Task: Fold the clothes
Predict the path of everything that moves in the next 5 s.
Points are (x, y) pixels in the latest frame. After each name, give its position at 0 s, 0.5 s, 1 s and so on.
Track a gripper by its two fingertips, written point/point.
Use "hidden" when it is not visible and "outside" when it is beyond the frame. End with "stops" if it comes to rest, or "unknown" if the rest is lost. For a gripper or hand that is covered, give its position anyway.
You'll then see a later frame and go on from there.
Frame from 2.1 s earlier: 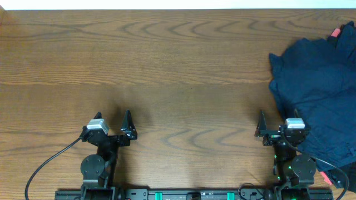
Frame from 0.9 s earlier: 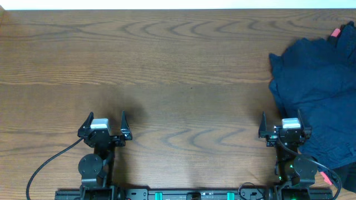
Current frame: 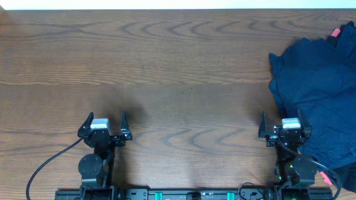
robot's left gripper: (95, 113)/(124, 112) (95, 113)/(124, 112) (95, 113)/(124, 112) (95, 114)/(124, 112) (96, 106)/(125, 104) (95, 104)/(124, 101) stops
robot's right gripper: (264, 112)/(296, 109) (264, 112)/(297, 109) (263, 112)/(296, 109) (266, 109)/(298, 110) (269, 90)/(302, 91) (263, 77)/(293, 76) (274, 89)/(298, 90) (284, 91)/(301, 94) (276, 93)/(295, 96) (278, 94)/(296, 96) (283, 94)/(293, 96)

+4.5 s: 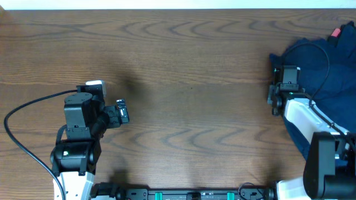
navy blue shorts: (322, 99) (322, 99) (322, 98) (315, 96) (283, 95) (260, 103) (259, 103) (259, 103) (259, 103) (259, 103) (240, 100)
robot's left gripper: (95, 104)/(124, 101) (95, 104)/(124, 101) (95, 104)/(124, 101) (95, 104)/(124, 101) (95, 104)/(124, 101) (94, 98)/(123, 95) (109, 89)/(135, 85) (131, 84)/(149, 77) (147, 83)/(164, 77) (158, 78)/(172, 75) (143, 68)/(143, 68)
robot's right gripper: (278, 93)/(296, 96) (282, 95)/(293, 97) (291, 91)/(291, 91) (275, 40)/(275, 40) (192, 91)/(192, 91) (183, 114)/(189, 110) (202, 88)/(231, 81) (234, 84)/(265, 86) (235, 88)/(266, 89) stops

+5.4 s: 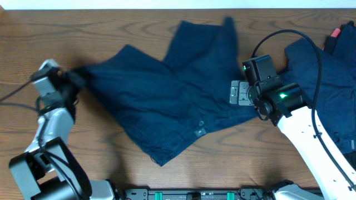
navy blue shorts: (171, 93) (166, 92) (167, 92) (167, 94) (164, 98) (158, 97) (151, 96) (151, 96) (151, 96) (151, 96) (149, 86)
robot's left gripper: (77, 76)/(77, 75) (76, 106)/(77, 104) (75, 110)/(79, 103) (75, 111)/(80, 103) (78, 110)/(84, 100) (85, 107)/(94, 93) (94, 95)/(106, 80) (115, 110)/(132, 95) (136, 122)/(156, 112) (141, 140)/(162, 127) (125, 129)/(141, 111)
robot's right gripper: (235, 89)/(266, 91) (231, 100)/(259, 99) (231, 102)/(257, 102) (241, 116)/(241, 116) (234, 125)/(234, 125) (229, 125)/(229, 125) (217, 128)/(218, 128) (220, 109)/(230, 109) (233, 95)/(243, 96) stops

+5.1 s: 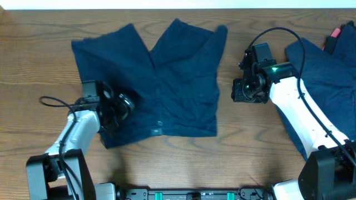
navy blue shorts: (149, 84) (147, 79) (147, 77) (147, 77) (144, 70) (136, 66) (131, 67) (131, 70) (132, 76) (134, 81) (144, 87)
robot's left gripper: (119, 123)/(134, 104) (97, 88)/(112, 72) (139, 116)/(156, 102) (143, 134)/(159, 116) (138, 117)/(138, 117) (90, 94)/(98, 83) (121, 130)/(136, 111) (135, 131)/(148, 117) (143, 146)/(144, 145) (136, 155)/(136, 154) (130, 160)/(130, 159)
robot's right gripper: (233, 96)/(243, 97) (233, 96)/(244, 96) (232, 93)/(243, 94) (232, 93)/(243, 94) (232, 94)/(244, 95) (231, 93)/(244, 95) (229, 90)/(245, 91) (229, 90)/(245, 91) (227, 86)/(241, 87) (215, 85)/(228, 88) (237, 91)/(237, 91)

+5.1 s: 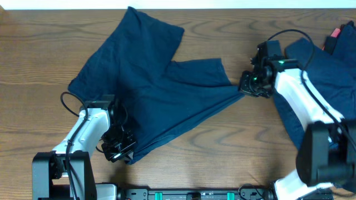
navy blue shorts: (147, 88) (160, 89) (174, 90) (187, 95) (188, 98) (189, 97) (192, 94) (193, 91) (190, 86) (186, 86) (182, 90)
robot's left gripper: (131, 159)/(131, 159) (131, 160)/(132, 160) (131, 145)/(132, 145) (132, 154)/(132, 154) (133, 160)/(146, 149) (138, 166)/(152, 150) (151, 132)/(151, 131) (154, 116)/(154, 115) (144, 96)/(145, 95) (134, 104)/(147, 92) (125, 127)/(141, 109)
robot's right gripper: (243, 90)/(243, 90) (255, 107)/(255, 107) (272, 97)/(272, 97) (287, 96)/(287, 96) (287, 96)/(287, 96) (287, 95)/(287, 95) (287, 95)/(287, 95) (285, 95)/(285, 95) (264, 94)/(264, 94) (258, 93)/(258, 93) (258, 92)/(258, 92)

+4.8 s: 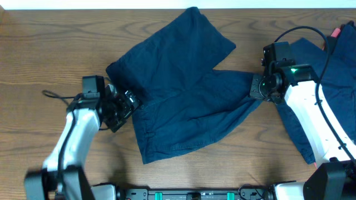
navy blue shorts: (182, 90) (182, 90) (182, 90) (182, 90) (180, 93) (175, 92) (170, 81) (165, 70) (162, 64) stops
robot's left gripper: (126, 120)/(142, 103) (136, 156)/(151, 133) (146, 165)/(160, 141) (147, 165)/(154, 148) (154, 157)/(154, 156) (152, 165)/(152, 165) (137, 119)/(138, 119) (112, 87)/(112, 86) (102, 87)/(106, 69) (89, 78)/(89, 60) (109, 95)/(114, 77)
robot's right gripper: (258, 93)/(258, 93) (258, 92)/(258, 92) (258, 92)/(258, 92) (258, 92)/(258, 92) (258, 92)/(258, 92) (257, 80)/(257, 80) (253, 34)/(253, 34) (224, 12)/(224, 12) (185, 28)/(204, 23) (216, 31)/(240, 32) (213, 58)/(233, 60)

